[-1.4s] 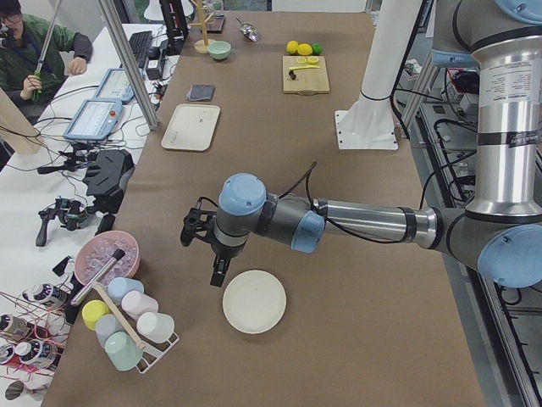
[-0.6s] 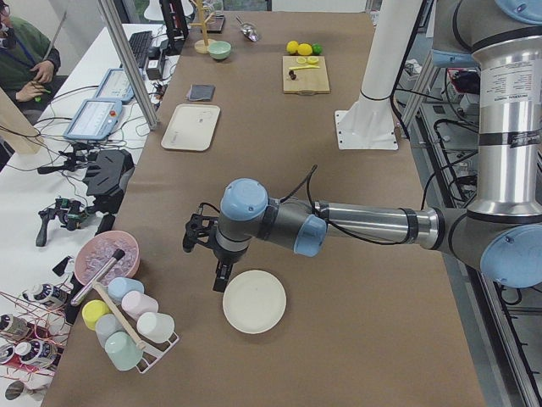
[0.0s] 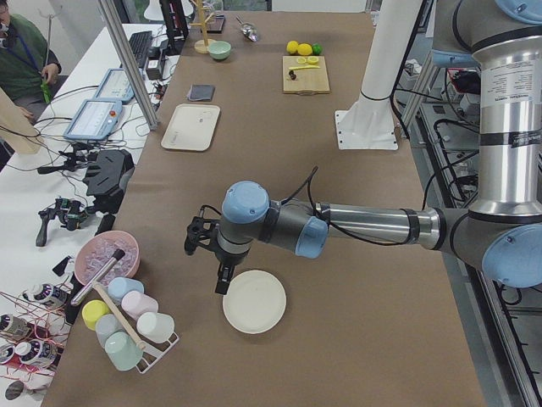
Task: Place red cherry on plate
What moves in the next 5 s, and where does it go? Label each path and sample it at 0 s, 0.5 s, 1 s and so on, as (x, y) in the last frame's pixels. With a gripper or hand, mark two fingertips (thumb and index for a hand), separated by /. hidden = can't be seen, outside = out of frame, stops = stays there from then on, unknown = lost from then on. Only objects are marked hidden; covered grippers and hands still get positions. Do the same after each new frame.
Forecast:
hand on the left: (31, 113)/(33, 117) (38, 104)/(41, 108) (46, 95)/(49, 99) (51, 92)/(53, 96) stops
robot's left gripper: (221, 288)/(228, 258) (221, 289)/(228, 258) (221, 289)/(229, 259) (223, 292)/(230, 261) (224, 292)/(231, 261) (224, 292)/(231, 261) (224, 292)/(231, 261) (225, 292)/(232, 261) (230, 295)/(237, 264) (231, 302)/(237, 271) (230, 329)/(237, 297)

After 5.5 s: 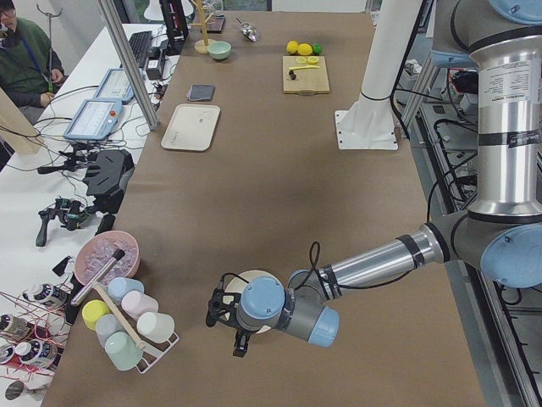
cream round plate: (254, 301) (254, 301) (254, 301) (254, 301) (254, 301) (254, 301) (253, 298) (252, 295) (246, 250) (239, 200) (234, 152)
robot's left gripper: (238, 345)/(245, 313) (247, 347)/(252, 315) (252, 342)/(258, 311) (254, 340)/(259, 310) (259, 343)/(265, 313) (262, 344)/(266, 323) (262, 333)/(263, 329) (249, 323)/(249, 321) (229, 294)/(229, 293) (217, 233)/(217, 231) (239, 168)/(239, 167)
robot's right gripper: (266, 3)/outside (266, 3)/outside (266, 4)/outside (266, 4)/outside (266, 4)/outside (264, 3)/outside (264, 2)/outside (264, 2)/outside (263, 2)/outside (261, 7)/(261, 2) (260, 14)/(259, 8)

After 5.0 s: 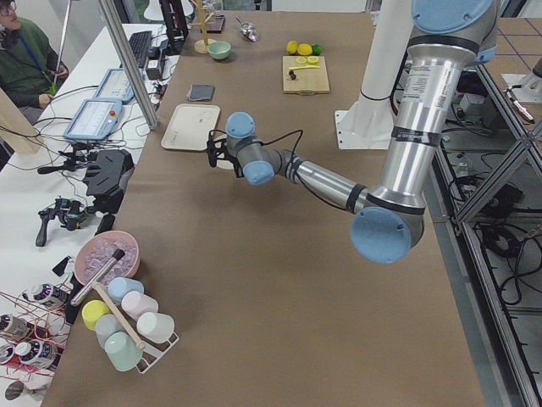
cream round plate: (233, 153) (248, 133) (262, 118) (270, 120) (271, 122) stops
hand on the left: (49, 95)/(52, 98) (50, 94)/(52, 98) (50, 93)/(53, 97) (52, 90)/(55, 94) (52, 90)/(55, 94) (52, 89)/(56, 93) (44, 79)/(48, 83) (31, 62)/(36, 67) (38, 75)/(43, 81) (45, 89)/(51, 95) (44, 91)/(50, 97)
hand on the right: (59, 69)/(56, 74) (58, 69)/(54, 74) (57, 69)/(53, 73) (56, 66)/(53, 70) (53, 62)/(50, 66) (50, 58)/(47, 62) (40, 47)/(37, 52) (25, 33)/(23, 38) (18, 25)/(15, 30) (13, 19)/(10, 24) (15, 20)/(11, 24)
robot's left gripper: (238, 171)/(237, 170) (255, 138)/(255, 137) (271, 133)/(271, 133) (277, 136)/(277, 135) (277, 137)/(276, 135) (274, 144)/(271, 129) (267, 143)/(263, 125) (262, 144)/(259, 126) stops
robot's right gripper: (260, 14)/(259, 8) (261, 17)/(258, 11) (263, 28)/(259, 23) (267, 44)/(264, 39) (277, 58)/(273, 53) (285, 68)/(279, 62) (290, 70)/(281, 65) (297, 77)/(286, 71) (299, 78)/(289, 73) (295, 79)/(291, 77) (293, 78)/(290, 77)

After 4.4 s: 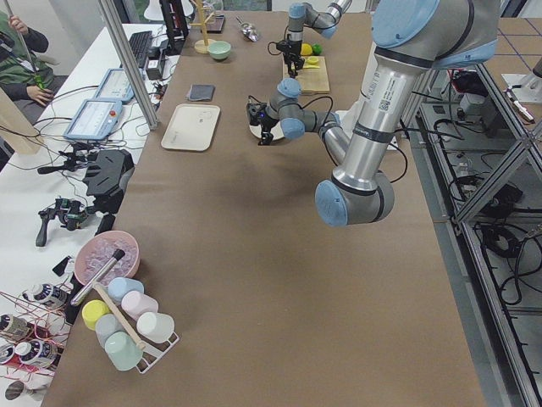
dark red cherry pair: (292, 75) (288, 79) (284, 83) (279, 88) (278, 103) (277, 118) (275, 122) (274, 127) stops
hand on the left: (45, 89)/(51, 95) (44, 90)/(50, 97) (44, 92)/(50, 98) (43, 93)/(49, 100) (41, 85)/(47, 91) (40, 76)/(45, 82) (39, 71)/(44, 77) (38, 67)/(44, 73) stops
hand on the right: (13, 19)/(10, 24) (14, 19)/(11, 24) (16, 20)/(12, 25) (18, 21)/(13, 25) (18, 28)/(14, 32) (19, 35)/(16, 39) (21, 39)/(18, 44) (23, 43)/(20, 49) stops
robot's left gripper: (260, 145)/(256, 128) (260, 145)/(256, 128) (254, 145)/(251, 128) (235, 159)/(237, 142) (222, 184)/(226, 166) (221, 202)/(225, 182) (220, 203)/(223, 184) (219, 203)/(223, 183) (221, 208)/(225, 187) (215, 245)/(223, 220) (214, 278)/(224, 249)
robot's right gripper: (296, 79)/(290, 76) (294, 79)/(290, 77) (288, 79)/(285, 77) (280, 90)/(278, 88) (278, 110)/(276, 108) (277, 121)/(275, 118) (276, 127)/(274, 123) (276, 127)/(273, 122) (267, 106)/(263, 96) (253, 58)/(251, 51) (255, 28)/(252, 21)

